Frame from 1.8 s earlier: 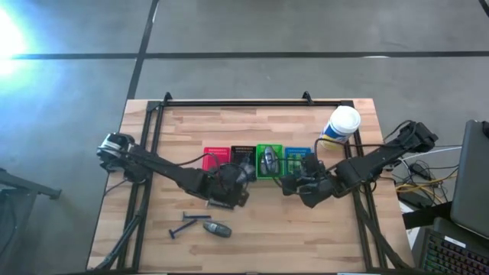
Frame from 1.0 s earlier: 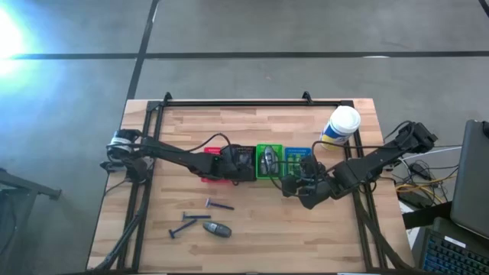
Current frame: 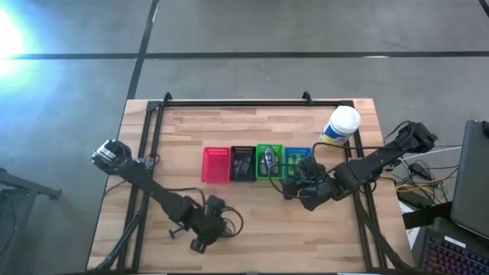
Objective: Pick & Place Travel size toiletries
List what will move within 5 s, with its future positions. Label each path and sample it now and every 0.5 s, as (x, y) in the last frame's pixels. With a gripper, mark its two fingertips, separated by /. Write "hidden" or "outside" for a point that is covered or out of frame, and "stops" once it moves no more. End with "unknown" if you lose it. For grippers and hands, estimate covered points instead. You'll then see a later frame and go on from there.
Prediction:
gray deodorant stick: (217, 229) (217, 229) (222, 224) (245, 200) (253, 180) (256, 172) (258, 171) (261, 171) (261, 171) (262, 172) (265, 165)
robot's left gripper: (223, 224)/(218, 238) (227, 225)/(221, 241) (226, 230)/(222, 241) (246, 201)/(246, 212) (249, 162)/(241, 170) (258, 156)/(254, 163) (266, 160)/(262, 168) (271, 162)/(268, 170) (271, 160)/(268, 168) (263, 163)/(262, 178) (218, 162)/(223, 179)
robot's right gripper: (280, 180)/(295, 173) (280, 180)/(294, 174) (279, 181)/(294, 174) (280, 190)/(293, 182) (262, 189)/(268, 171) (259, 185)/(266, 166) (257, 180)/(264, 161) (258, 180)/(265, 164) (260, 180)/(265, 170) (264, 180)/(269, 172) (269, 159)/(277, 157)

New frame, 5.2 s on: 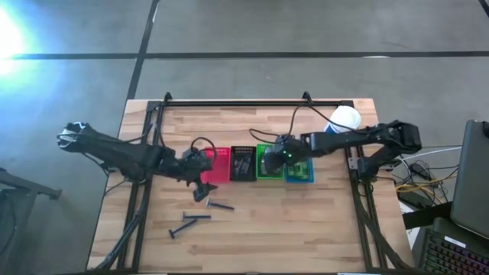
blue disposable razor: (182, 228) (182, 228) (182, 228) hidden hidden hidden hidden (208, 160) (217, 166) stops
robot's left gripper: (213, 168)/(217, 185) (212, 171)/(217, 187) (210, 180)/(211, 198) (188, 214)/(187, 232) (181, 227)/(184, 242) (183, 231)/(184, 235) (187, 226)/(188, 227) (211, 161)/(212, 161) (216, 166)/(222, 167) (198, 211)/(196, 222) (199, 214)/(199, 226)
robot's right gripper: (271, 163)/(279, 161) (264, 164)/(274, 162) (261, 164)/(273, 161) (264, 181)/(275, 175) (264, 180)/(277, 174) (265, 180)/(276, 174) (266, 179)/(276, 174) (266, 177)/(275, 173) (266, 179)/(276, 175) stops

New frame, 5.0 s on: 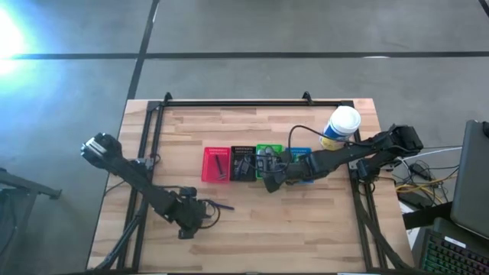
blue disposable razor: (196, 217) (194, 215) (213, 163) (219, 164) stops
blue disposable razor: (219, 205) (219, 205) (219, 205) (219, 205) (219, 207) (218, 209) (218, 212) (222, 184) (219, 164) hidden (180, 146)
robot's left gripper: (199, 214)/(199, 226) (198, 219)/(198, 220) (216, 162)/(218, 163) (219, 177)/(222, 183) (225, 211)/(221, 221) (225, 204)/(223, 214) (221, 213)/(221, 214) (222, 159)/(222, 159) (227, 155)/(229, 157) (173, 138)/(182, 140) (175, 138)/(186, 139)
robot's right gripper: (268, 180)/(279, 176) (270, 180)/(279, 176) (270, 178)/(280, 173) (269, 178)/(281, 173) (271, 179)/(282, 173) (272, 179)/(282, 174) (272, 179)/(283, 174) (273, 178)/(285, 173) (274, 183)/(288, 177) stops

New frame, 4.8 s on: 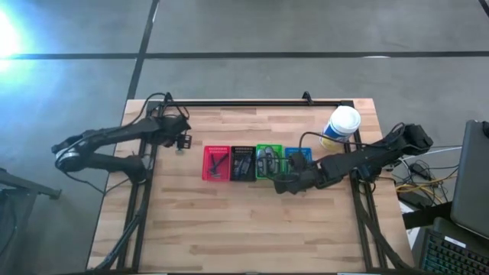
blue disposable razor: (180, 146) (181, 146) (190, 146) (203, 154) (217, 164) stops
robot's left gripper: (171, 139)/(183, 140) (179, 144)/(186, 145) (188, 143)/(189, 143) (217, 163)/(218, 162) (218, 163)/(227, 163) (212, 159)/(213, 168) (203, 149)/(199, 158) (189, 147)/(185, 155) (192, 168)/(187, 175) (189, 178)/(182, 186) (189, 178)/(182, 186)
robot's right gripper: (276, 178)/(289, 173) (276, 178)/(289, 173) (276, 178)/(290, 173) (277, 177)/(288, 172) (278, 181)/(289, 175) (292, 201)/(294, 188) (288, 183)/(277, 172) (292, 168)/(290, 155) (294, 179)/(295, 168) (300, 176)/(300, 166) (310, 168)/(306, 157)

